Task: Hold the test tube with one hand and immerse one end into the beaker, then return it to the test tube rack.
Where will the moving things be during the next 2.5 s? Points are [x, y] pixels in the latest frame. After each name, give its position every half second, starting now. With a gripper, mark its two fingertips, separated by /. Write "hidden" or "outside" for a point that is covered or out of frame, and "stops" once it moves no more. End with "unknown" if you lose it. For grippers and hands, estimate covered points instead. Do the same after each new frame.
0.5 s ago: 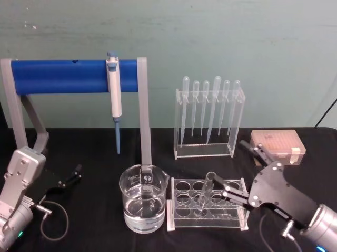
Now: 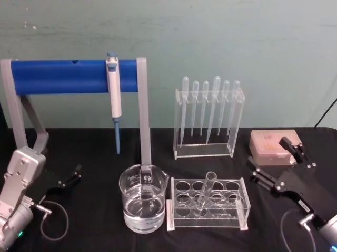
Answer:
robot's right gripper: [249, 161]/[281, 141] [247, 164]/[278, 153] [243, 166]/[272, 156] stops

